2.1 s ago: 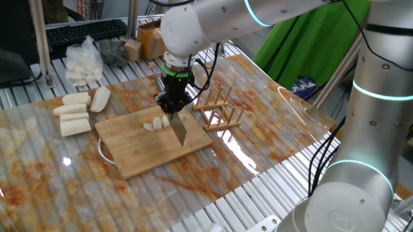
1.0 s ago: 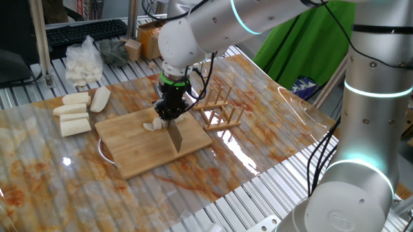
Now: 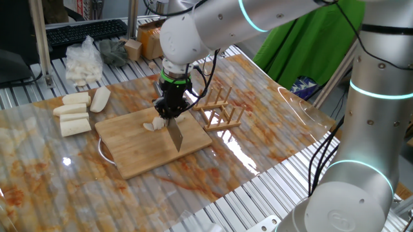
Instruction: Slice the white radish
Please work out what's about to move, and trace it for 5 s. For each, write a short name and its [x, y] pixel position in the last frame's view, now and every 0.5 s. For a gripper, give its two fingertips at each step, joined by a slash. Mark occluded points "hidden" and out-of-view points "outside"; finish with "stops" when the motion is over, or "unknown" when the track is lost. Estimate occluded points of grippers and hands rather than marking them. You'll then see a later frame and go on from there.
steel cleaver: [171, 122] [174, 118] [177, 117] [178, 117] [176, 119] [175, 122] [175, 122] [174, 122] [174, 121] [177, 119] [179, 117]
gripper: [167, 124]/[168, 124] [171, 121]/[171, 121] [174, 119]/[174, 119] [175, 119]/[175, 119] [172, 122]/[173, 122] [171, 124]/[172, 124] [171, 125]/[171, 125] [170, 125]/[170, 125] [170, 125]/[170, 125] [174, 122]/[174, 121] [177, 120]/[177, 120]

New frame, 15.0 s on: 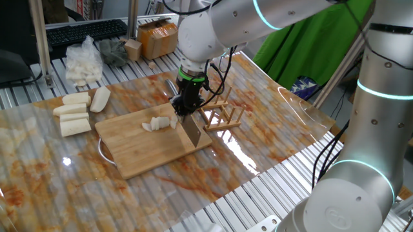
steel cleaver: [185, 119] [192, 109] [199, 98] [208, 86] [212, 82] stops
gripper: [182, 121]/[182, 121] [188, 114]/[188, 114] [194, 99]/[195, 99] [203, 88]/[203, 88] [209, 83]/[210, 83] stops

